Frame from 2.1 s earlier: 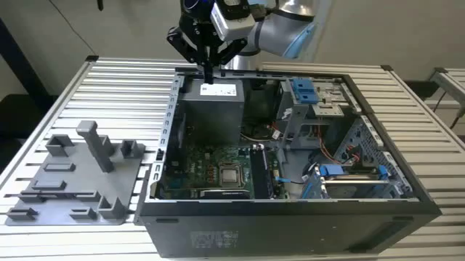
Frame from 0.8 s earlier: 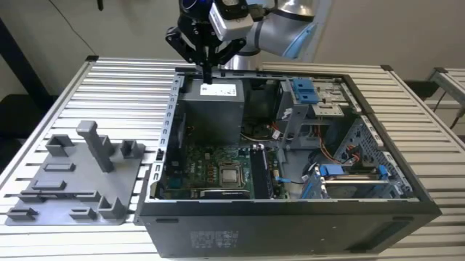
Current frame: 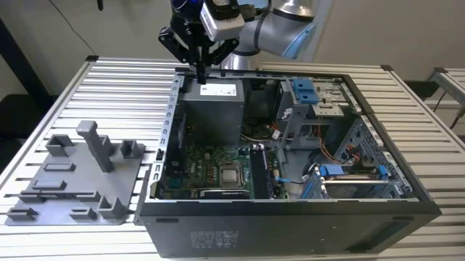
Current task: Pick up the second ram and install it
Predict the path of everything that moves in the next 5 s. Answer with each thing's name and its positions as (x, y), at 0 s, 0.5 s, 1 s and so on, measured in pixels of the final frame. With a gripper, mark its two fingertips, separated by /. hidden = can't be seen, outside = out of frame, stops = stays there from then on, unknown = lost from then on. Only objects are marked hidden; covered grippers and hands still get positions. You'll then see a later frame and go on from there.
gripper: (201, 81)/(201, 81) (198, 81)/(197, 81) (194, 81)/(194, 81) (191, 81)/(191, 81) (187, 81)/(187, 81) (182, 81)/(182, 81) (176, 81)/(176, 81) (168, 81)/(168, 81) (162, 81)/(161, 81) (157, 81)/(157, 81) (151, 82)/(151, 82)

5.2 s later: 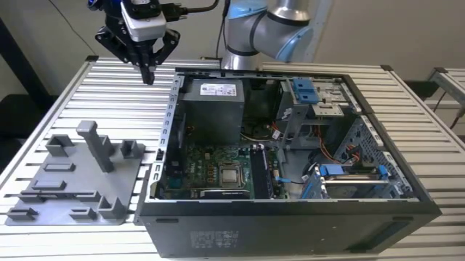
gripper: (148, 82)/(148, 82) (140, 82)/(139, 82) (131, 82)/(131, 82) (122, 82)/(122, 82) (113, 82)/(113, 82) (103, 82)/(103, 82) (97, 82)/(97, 82) (88, 82)/(88, 82) (77, 83)/(77, 83) (66, 83)/(66, 83) (57, 83)/(56, 83)

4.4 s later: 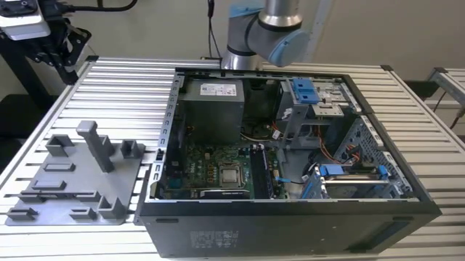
gripper: (69, 83)/(68, 83) (58, 83)/(58, 83) (53, 83)/(53, 83) (52, 83)/(52, 83) (50, 86)/(49, 86) (44, 92)/(44, 92) (38, 99)/(38, 99) (31, 106)/(31, 106) (25, 112)/(25, 112) (20, 116)/(20, 116) (17, 118)/(16, 118)

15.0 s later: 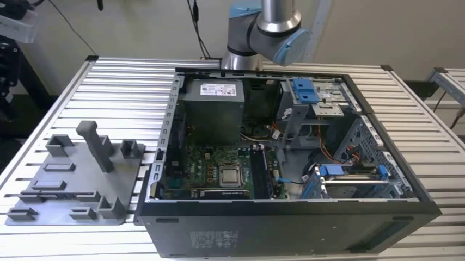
gripper: (6, 121)/(6, 121) (6, 121)/(5, 122) (5, 122)/(5, 122) (5, 122)/(5, 122) (5, 122)/(5, 123) (5, 122)/(5, 123) (5, 122)/(4, 123) (9, 116)/outside (10, 113)/outside (12, 115)/outside (14, 120)/(1, 138)

